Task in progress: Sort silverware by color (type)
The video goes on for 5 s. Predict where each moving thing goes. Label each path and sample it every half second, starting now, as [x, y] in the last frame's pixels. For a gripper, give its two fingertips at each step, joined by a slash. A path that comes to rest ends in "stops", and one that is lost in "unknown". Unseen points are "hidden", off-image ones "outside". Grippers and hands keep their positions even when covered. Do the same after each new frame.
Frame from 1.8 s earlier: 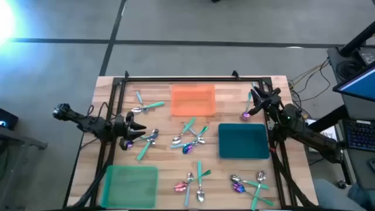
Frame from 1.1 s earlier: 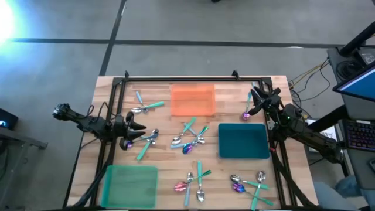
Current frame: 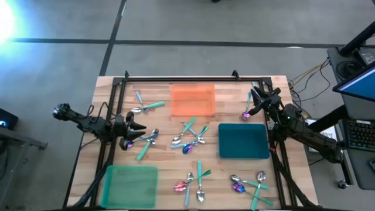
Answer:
robot's right gripper: [248, 90]/[251, 88] [248, 90]/[251, 88] [248, 90]/[251, 88] [248, 90]/[251, 88] [248, 90]/[251, 88] [248, 90]/[251, 88] [248, 90]/[251, 88] [250, 89]/[252, 87] [251, 87]/[253, 86] [255, 84]/[256, 83] [251, 78]/[253, 78]

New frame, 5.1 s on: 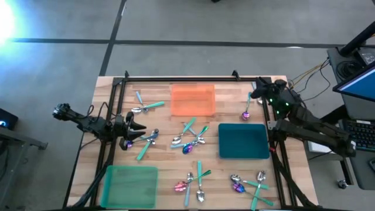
robot's right gripper: [252, 79]/[254, 78] [250, 81]/[253, 81] [254, 86]/[257, 86] [254, 91]/[257, 91] [255, 92]/[258, 92] [255, 94]/[258, 94] [255, 94]/[256, 94] [254, 94]/[257, 94] [254, 95]/[257, 95] [251, 94]/[254, 95] [243, 92]/[246, 92]

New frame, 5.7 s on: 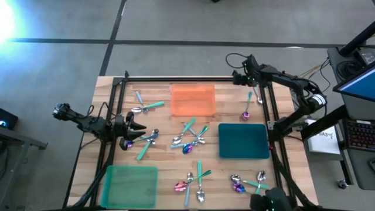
small spoon with light blue handle: [257, 94] [257, 94] [257, 94] [257, 94] [257, 94] [257, 94] [256, 94] [252, 96] [247, 96] stops
robot's right gripper: [244, 82]/[246, 82] [247, 84]/[250, 84] [248, 83]/[251, 82] [247, 77]/[250, 76] [253, 78]/[256, 76] [260, 82]/[262, 80] [256, 87]/[258, 85] [248, 91]/[250, 88] [239, 91]/[240, 88] [238, 88]/[240, 86] [238, 94]/[240, 92]

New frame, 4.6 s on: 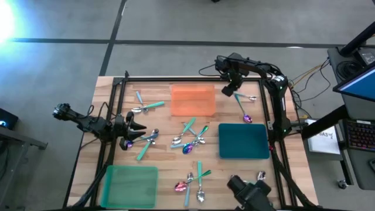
iridescent purple spoon: [243, 110] [243, 110] [243, 109] [242, 107] [240, 104] [240, 104] [237, 105] stops
small spoon with light blue handle: [246, 96] [246, 96] [245, 97] [245, 96] [245, 95] [245, 96] [245, 96] [245, 97] [241, 92] [226, 86] [206, 91]
robot's right gripper: [237, 90]/[239, 88] [239, 95]/[241, 93] [238, 95]/[240, 93] [235, 91]/[236, 89] [234, 91]/[235, 90] [235, 91]/[237, 88] [237, 92]/[239, 89] [238, 97]/[239, 96] [235, 86]/[236, 86] [213, 80]/[214, 79] [196, 91]/[197, 90]

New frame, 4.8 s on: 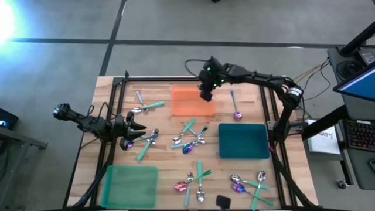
iridescent purple spoon: [236, 107] [236, 107] [236, 107] [236, 107] [236, 107] [234, 107] [235, 113] [238, 122] [244, 139] [240, 142] [236, 145]
small spoon with light blue handle: [212, 87] [198, 98] [197, 100] stops
robot's right gripper: [199, 88]/[199, 87] [197, 91]/[199, 87] [225, 97]/[228, 92] [236, 104]/[239, 100] [234, 108]/[237, 105] [233, 104]/[233, 104] [233, 98]/[234, 98] [238, 126]/[238, 126] [243, 139]/[243, 139] stops

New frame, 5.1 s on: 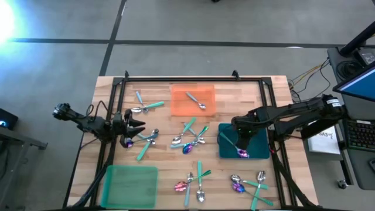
robot's left gripper: [145, 123]/[145, 127] [143, 114]/[144, 117] [139, 106]/[141, 109] [137, 103]/[138, 106] [144, 108]/[146, 110] [153, 109]/[155, 112] [150, 106]/[153, 109] [148, 107]/[151, 109] [153, 104]/[156, 106] stops
robot's right gripper: [241, 140]/[243, 136] [235, 131]/[238, 127] [234, 127]/[236, 122] [234, 123]/[236, 119] [234, 115]/[237, 110] stops

